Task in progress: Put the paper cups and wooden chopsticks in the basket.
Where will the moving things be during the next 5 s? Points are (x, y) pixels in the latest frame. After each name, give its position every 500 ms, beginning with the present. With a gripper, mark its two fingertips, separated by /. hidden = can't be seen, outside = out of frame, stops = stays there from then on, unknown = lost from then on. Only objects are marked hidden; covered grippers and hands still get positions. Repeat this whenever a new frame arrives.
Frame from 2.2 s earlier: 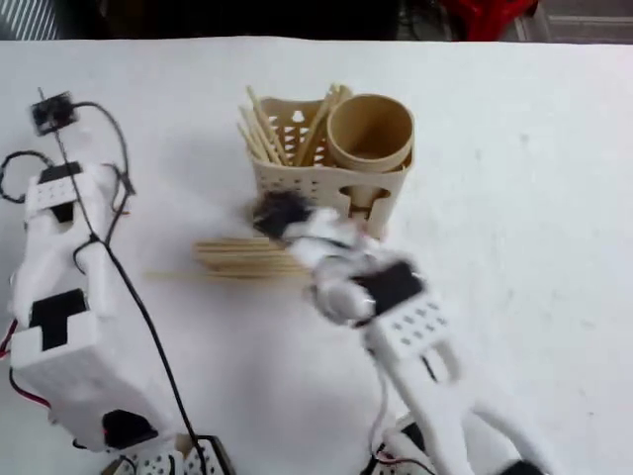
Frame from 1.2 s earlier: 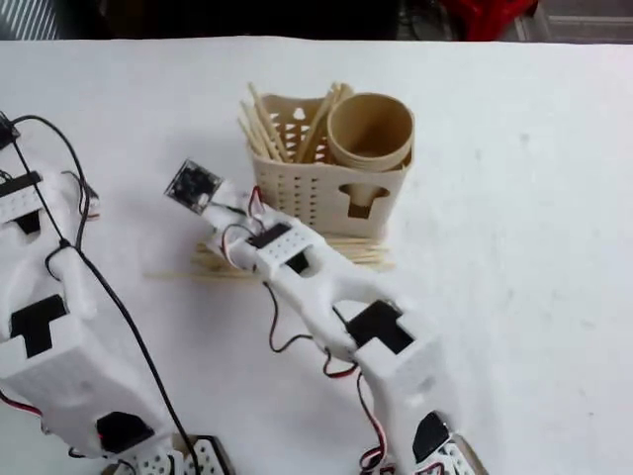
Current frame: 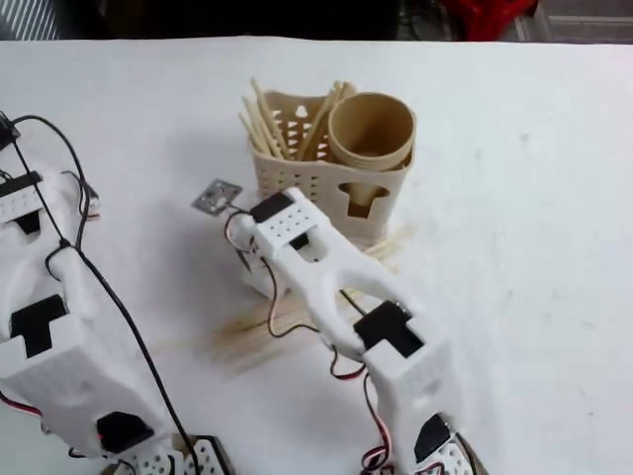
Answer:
wooden chopstick: (312, 336) (310, 343) (310, 343) (310, 343) (310, 343) (310, 344) (311, 345) (310, 347) (310, 348) (310, 351) hidden
wooden chopstick: (305, 306) (307, 302) (307, 302) (306, 301) (305, 300) (306, 299) (308, 294) stops
wooden chopstick: (301, 302) (302, 299) (302, 299) (301, 299) (300, 297) (300, 295) (299, 289) stops
wooden chopstick: (309, 292) (309, 290) (309, 290) (309, 290) (309, 287) (311, 284) (312, 280) stops
right gripper: (274, 295)/(289, 276) (272, 282)/(287, 259) (298, 308)/(307, 282) (318, 329)/(322, 300) (315, 331)/(319, 304) (314, 342)/(316, 317) (311, 344)/(314, 322) (303, 354)/(304, 331) (295, 364)/(295, 340) (290, 357)/(290, 345) (297, 329)/(298, 321)

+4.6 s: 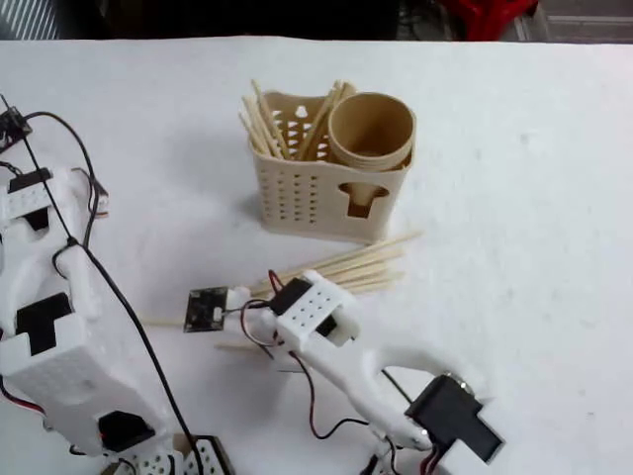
wooden chopstick: (311, 351) hidden (232, 109) (247, 90) (255, 79) (274, 158) stops
wooden chopstick: (234, 326) (234, 326) (234, 326) (234, 326) (234, 326) (234, 326) (234, 326) (235, 327) (247, 305) (263, 247) (259, 184)
right gripper: (289, 354)/(289, 346) (299, 323)/(301, 315) (224, 103)/(231, 98) (234, 79)/(242, 74) (240, 65)/(250, 58) (263, 109)/(291, 92) (277, 304)/(284, 281) (278, 338)/(279, 323) (282, 313)/(284, 305) (288, 260)/(291, 252) (277, 204)/(283, 197)

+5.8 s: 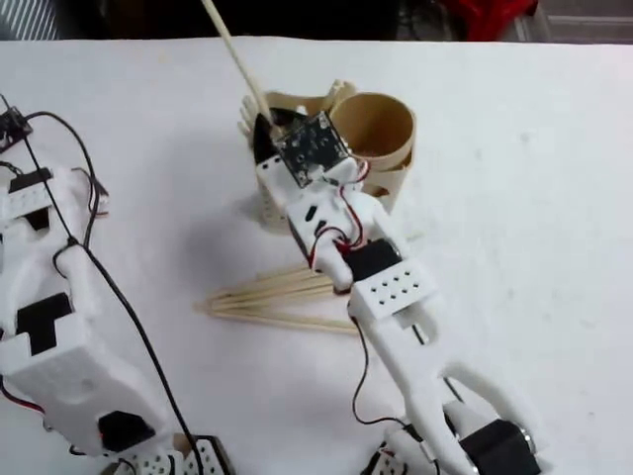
wooden chopstick: (252, 84) (269, 153) (276, 163) (276, 163) (276, 163) (276, 163) hidden (276, 163) stops
wooden chopstick: (304, 291) (304, 291) (304, 291) (304, 291) (302, 290) (306, 288) (269, 177) (256, 83) (271, 114) (277, 160) (277, 161)
right gripper: (261, 115)/(270, 109) (261, 125)/(291, 107) (267, 196)/(292, 182) (289, 317)/(294, 293) (285, 306)/(288, 291) (288, 292)/(291, 284) (259, 179)/(265, 172) (242, 62)/(251, 57) (247, 44)/(266, 38) (260, 148)/(281, 135) (277, 306)/(285, 283)

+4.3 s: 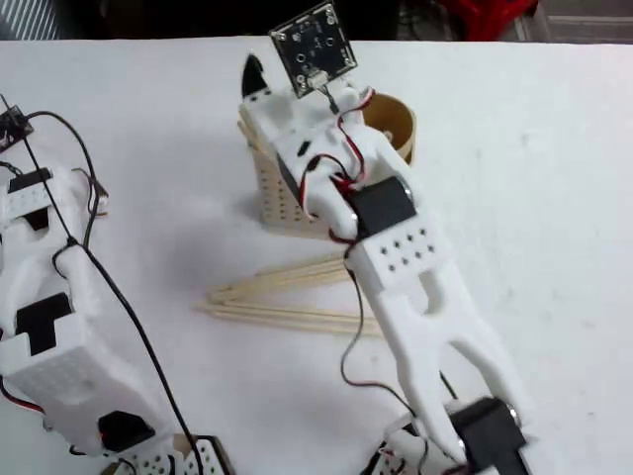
wooden chopstick: (288, 316) (288, 316) (288, 316) (294, 309) (300, 276) (246, 137) (295, 72) (295, 116) (283, 156) stops
right gripper: (250, 54)/(278, 47) (275, 289)/(286, 265) (280, 332)/(283, 310) (289, 314)/(291, 305) (295, 280)/(297, 272) (241, 142)/(250, 133) (287, 46)/(299, 41) (303, 48)/(317, 45) (301, 147)/(316, 140) (298, 291)/(307, 275) (299, 320)/(302, 308)

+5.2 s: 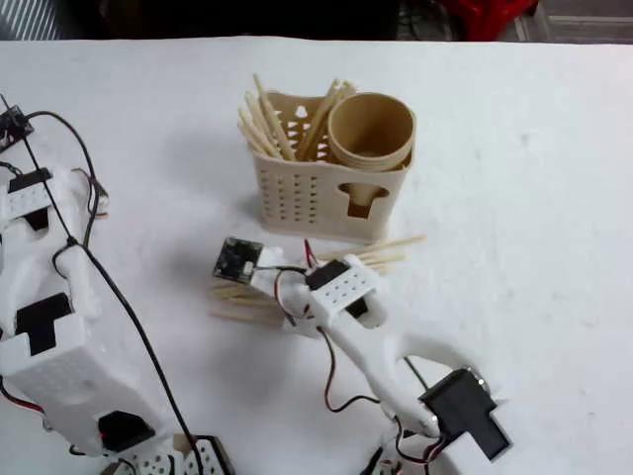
wooden chopstick: (309, 311) (287, 230) (265, 149) (260, 96) (310, 144) (312, 145) (315, 147) stops
wooden chopstick: (303, 327) (303, 327) (303, 327) (303, 327) (303, 327) (303, 327) (303, 327) (303, 327) (304, 329) (291, 249) (271, 124)
left gripper: (65, 213)/(83, 207) (65, 213)/(83, 207) (65, 213)/(83, 207) (65, 213)/(83, 207) (80, 221)/(97, 214) (156, 263)/(167, 248) (232, 305)/(237, 282) (295, 339)/(295, 310) (308, 340)/(309, 316) (297, 255)/(295, 247) (274, 132)/(267, 124)
right gripper: (300, 314)/(302, 306) (272, 224)/(277, 216) (245, 133)/(253, 126) (223, 64)/(235, 55) (241, 94)/(258, 78) (320, 182)/(336, 170) (400, 271)/(414, 263) (463, 341)/(476, 336) stops

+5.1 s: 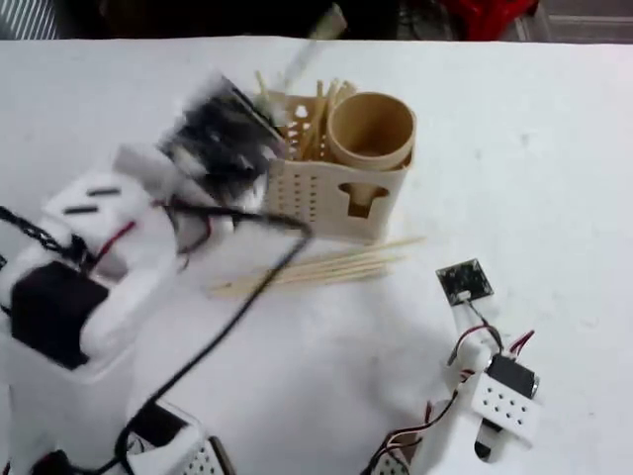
wooden chopstick: (267, 99) (284, 77) (297, 97) (300, 146) stops
wooden chopstick: (297, 283) (297, 283) (297, 283) (297, 283) (297, 284) (296, 287) (294, 300) (294, 303) (296, 303) (296, 289) (295, 272)
left gripper: (269, 107)/(261, 99) (295, 69)/(277, 63) (301, 85)/(276, 74) (287, 200)/(265, 180) (291, 288)/(279, 266) (300, 295)/(293, 274) (303, 311)/(300, 290) (308, 313)/(305, 294) (329, 309)/(328, 298) (331, 292)/(330, 284) (326, 273)/(325, 265)

